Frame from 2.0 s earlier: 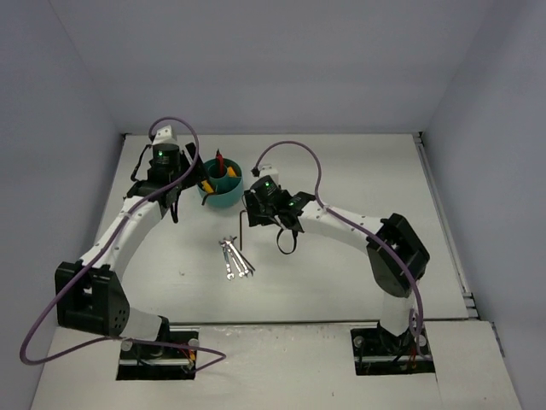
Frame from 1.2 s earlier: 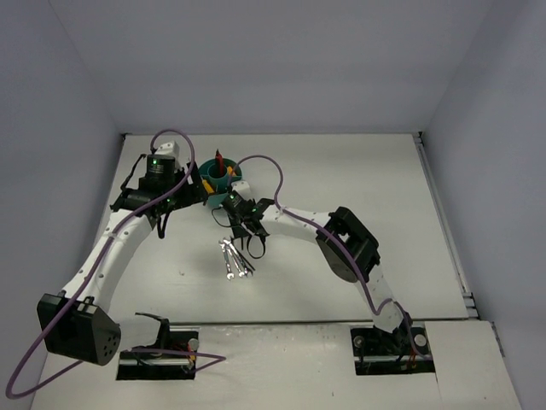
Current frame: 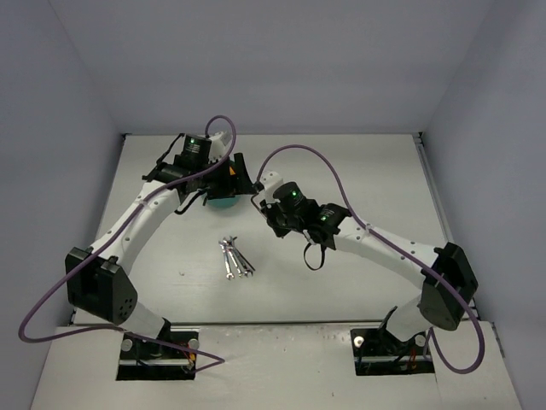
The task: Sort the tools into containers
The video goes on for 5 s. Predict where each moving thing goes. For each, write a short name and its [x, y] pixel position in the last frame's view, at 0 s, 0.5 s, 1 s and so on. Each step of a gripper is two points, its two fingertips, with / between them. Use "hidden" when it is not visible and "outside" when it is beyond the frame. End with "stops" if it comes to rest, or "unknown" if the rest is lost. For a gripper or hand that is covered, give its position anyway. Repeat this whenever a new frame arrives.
brown hex key: [260, 210] [259, 210] [258, 210] [239, 191] [220, 177] [212, 178] [209, 185] [210, 191] stops
robot's left gripper: [237, 195]/[255, 192] [248, 199]/[260, 196] [258, 197]/[258, 197] [231, 182]/[231, 181] [200, 156]/[200, 156] [209, 164]/[210, 164] [206, 174]/[212, 171] [195, 178]/[211, 174] [183, 210]/[201, 207] [185, 213]/[203, 210] [187, 214]/[205, 211]
robot's right gripper: [269, 222]/[269, 222] [266, 221]/[266, 221] [265, 220]/[265, 220] [271, 212]/[286, 204] [293, 217]/[309, 210] [300, 219]/[317, 213] [294, 226]/[310, 220] [262, 247]/[270, 241] [243, 265]/[248, 260] stops

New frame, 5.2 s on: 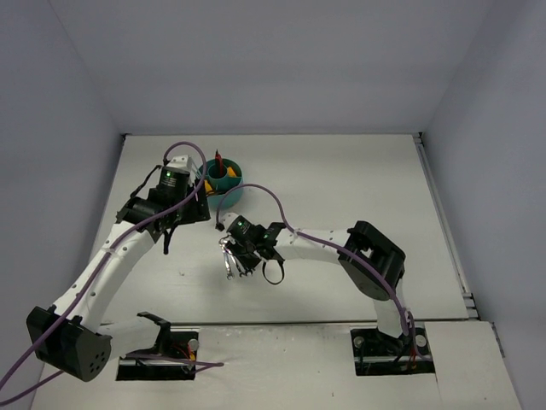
thin dark hex key: [243, 255] [242, 255] hidden hidden hidden hidden [261, 222] [260, 220] [248, 207] [216, 172] hidden
robot's left gripper: [188, 214]/[206, 212] [189, 215]/[207, 213] [193, 217]/[211, 215] [220, 222]/[236, 220] [233, 222]/[248, 218] [246, 219]/[259, 214] [253, 214]/[263, 210] [261, 207]/[261, 207] [234, 183]/[234, 183] [206, 156]/[206, 156] [209, 168]/[210, 167]
robot's right gripper: [244, 263]/[246, 261] [248, 261]/[250, 259] [259, 259]/[259, 259] [273, 258]/[273, 258] [275, 245]/[275, 245] [274, 239]/[274, 239] [269, 234]/[269, 234] [268, 233]/[268, 233] [269, 222]/[288, 211] [282, 216]/[303, 207] [286, 215]/[307, 206]

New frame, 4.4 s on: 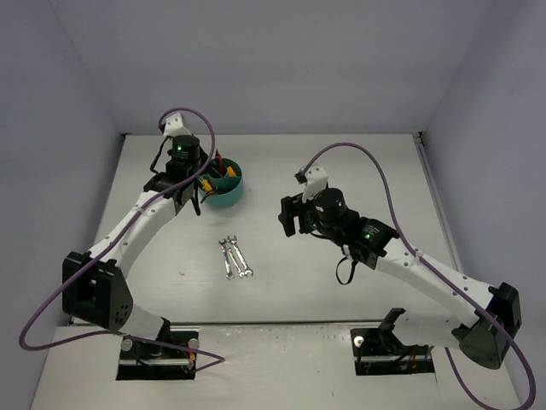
brown hex key: [211, 194] [211, 194] [211, 194] hidden [211, 194] hidden hidden hidden hidden hidden [227, 155]
thin dark hex key: [216, 172] hidden hidden hidden hidden hidden hidden [243, 169] [240, 177] stops
robot's left gripper: [206, 156]/[206, 156] [210, 164]/[210, 164] [204, 173]/[212, 169] [225, 185]/[233, 183] [239, 166]/[248, 166] [244, 174]/[251, 174] [236, 186]/[244, 186] [231, 189]/[240, 190] [230, 190]/[238, 191] [231, 188]/[239, 188] [228, 187]/[239, 186]
robot's right gripper: [281, 216]/[301, 207] [286, 216]/[307, 207] [285, 217]/[306, 208] [285, 218]/[305, 209] [285, 219]/[305, 210] [286, 221]/[307, 213] [285, 224]/[305, 216] [284, 226]/[304, 217] stops

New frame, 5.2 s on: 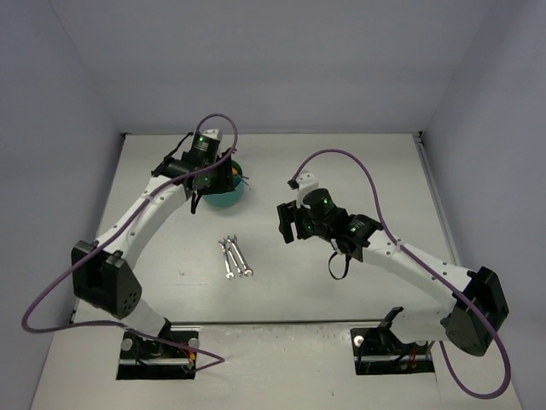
small silver wrench: [226, 260] [226, 260] [226, 260] [226, 260] [226, 257] [223, 233] [220, 211] hidden [232, 175] [233, 180] [233, 184]
robot's left gripper: [219, 190]/[232, 189] [210, 247]/[220, 244] [223, 254]/[231, 252] [222, 258]/[227, 256] [225, 252]/[226, 252] [220, 233]/[220, 233] [227, 191]/[228, 191] [242, 171]/[242, 172] [239, 166]/[239, 166] [240, 171]/[241, 172] [231, 169]/[238, 175]
robot's right gripper: [281, 228]/[300, 219] [280, 229]/[300, 220] [289, 234]/[308, 226] [290, 235]/[310, 226] [290, 235]/[310, 226] [290, 236]/[309, 227] [290, 236]/[309, 228] [290, 231]/[310, 223] stops

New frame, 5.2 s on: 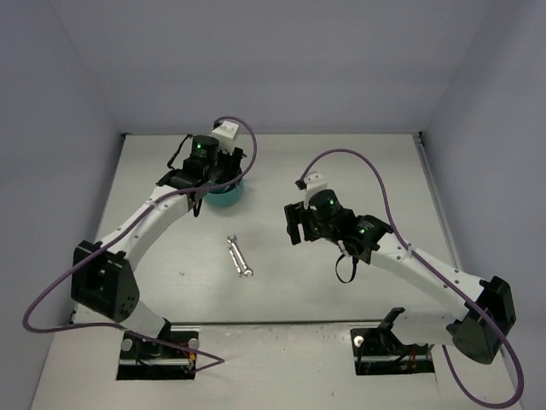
medium silver wrench: [235, 261] [235, 261] [235, 261] [233, 262] [228, 261] [222, 234] [220, 203] hidden [232, 176] [234, 183] hidden
robot's left gripper: [222, 166]/[236, 170] [208, 233]/[224, 228] [218, 251]/[231, 247] [224, 258]/[233, 255] [227, 258]/[227, 258] [225, 229]/[225, 229] [227, 169]/[227, 169] [242, 167]/[242, 167] [238, 172]/[239, 173] [233, 167]/[241, 172] [226, 198]/[241, 195]
robot's right gripper: [289, 229]/[310, 221] [291, 229]/[311, 221] [298, 235]/[319, 226] [300, 236]/[320, 228] [300, 236]/[321, 227] [300, 236]/[321, 227] [300, 235]/[321, 227] [297, 231]/[318, 223] stops

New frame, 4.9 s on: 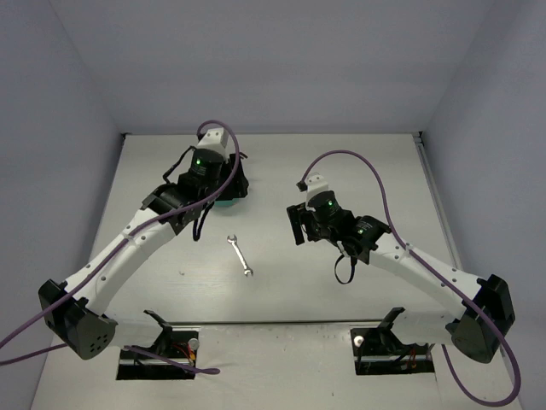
large silver wrench: [240, 255] [240, 255] [240, 255] [240, 255] [236, 255] [220, 219] [223, 198] [230, 178] [232, 180] [234, 181] [236, 182]
robot's left gripper: [231, 184]/[246, 183] [225, 238]/[239, 232] [228, 253]/[236, 249] [232, 251]/[240, 247] [233, 251]/[233, 251] [222, 208]/[223, 208] [232, 171]/[232, 172] [243, 168]/[243, 168] [240, 166]/[240, 166] [238, 169]/[242, 173] [213, 133]/[234, 145]
robot's right gripper: [295, 229]/[316, 220] [304, 232]/[326, 223] [310, 236]/[332, 228] [310, 236]/[332, 228] [310, 237]/[332, 229] [307, 239]/[329, 230] [305, 233]/[328, 225] [303, 228]/[326, 220] [303, 227]/[325, 219] [303, 227]/[325, 219] [308, 211]/[337, 202]

